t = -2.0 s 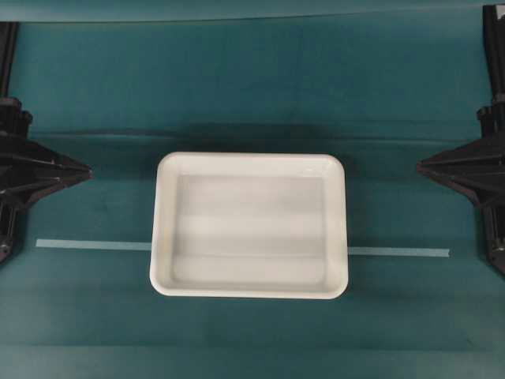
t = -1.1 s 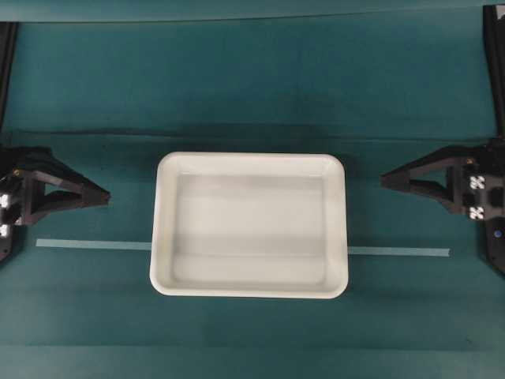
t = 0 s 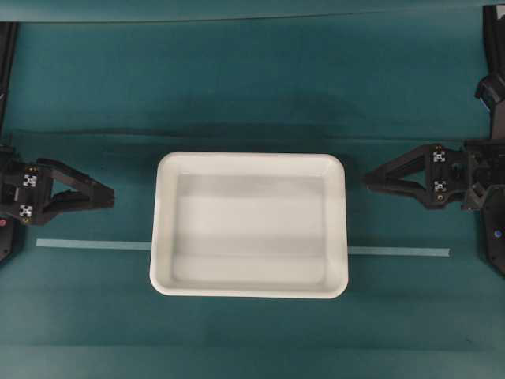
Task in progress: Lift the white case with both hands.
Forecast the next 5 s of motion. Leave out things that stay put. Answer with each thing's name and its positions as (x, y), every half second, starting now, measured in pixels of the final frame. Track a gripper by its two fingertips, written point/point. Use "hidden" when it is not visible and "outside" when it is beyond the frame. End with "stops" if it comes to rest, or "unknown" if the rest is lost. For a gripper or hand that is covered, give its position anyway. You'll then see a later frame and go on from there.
white rectangular case: (249, 225) (249, 225) (249, 225) (249, 225) (249, 225) (249, 225) (250, 224) (252, 224) (254, 224) (253, 221) (256, 212)
robot's left gripper: (115, 194)/(116, 202) (121, 206)/(132, 215) (117, 210)/(127, 219) (125, 219)/(138, 227) (142, 211)/(157, 218) (159, 211)/(177, 221) (163, 212)/(178, 220) (167, 215)/(170, 216) (169, 216)/(172, 217) (165, 211)/(168, 211) (157, 198)/(159, 198)
robot's right gripper: (363, 179)/(370, 184) (367, 196)/(380, 203) (366, 200)/(381, 209) (354, 209)/(372, 213) (343, 213)/(359, 214) (326, 217)/(345, 219) (327, 216)/(343, 219) (336, 223)/(340, 224) (337, 221)/(341, 223) (338, 224)/(343, 226) (353, 210)/(357, 213)

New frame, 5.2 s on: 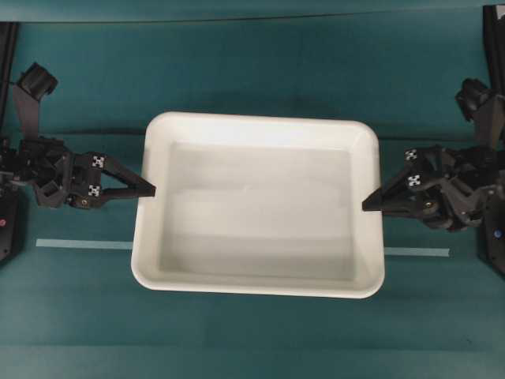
white rectangular case: (259, 205) (266, 193) (268, 177) (268, 165) (269, 165) (264, 181) (260, 201) (254, 208) (248, 215) (249, 219) (250, 220)
robot's left gripper: (158, 191)/(160, 191) (162, 182)/(164, 181) (153, 165)/(155, 164) (144, 148)/(146, 146) (144, 148)/(146, 146) (153, 173)/(156, 172) (163, 192)/(167, 192) (162, 203)/(165, 202) (153, 208)/(157, 208) (154, 213)/(157, 213) (155, 213)/(159, 212)
robot's right gripper: (361, 201)/(365, 205) (375, 184)/(379, 189) (388, 168)/(391, 173) (405, 152)/(407, 159) (407, 148)/(409, 155) (376, 174)/(380, 179) (357, 197)/(361, 199) (344, 202)/(349, 204) (336, 214)/(342, 216) (336, 220)/(342, 221) (337, 220)/(343, 221)

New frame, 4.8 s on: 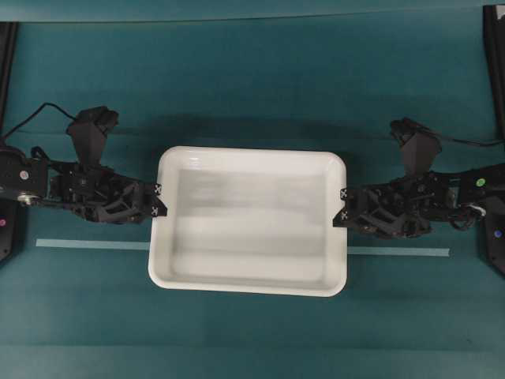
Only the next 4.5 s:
robot's left gripper: (155, 213)/(158, 213) (156, 213)/(160, 213) (135, 216)/(171, 212) (137, 213)/(171, 210) (144, 197)/(173, 201) (137, 186)/(159, 192) (132, 170)/(145, 184) (113, 147)/(114, 179) (77, 117)/(66, 171) (38, 107)/(21, 169)
robot's right gripper: (337, 221)/(343, 222) (337, 218)/(343, 220) (326, 215)/(361, 222) (328, 209)/(362, 217) (343, 194)/(372, 198) (358, 184)/(379, 182) (367, 178)/(382, 161) (386, 164)/(393, 123) (416, 161)/(416, 104) (456, 154)/(453, 88)

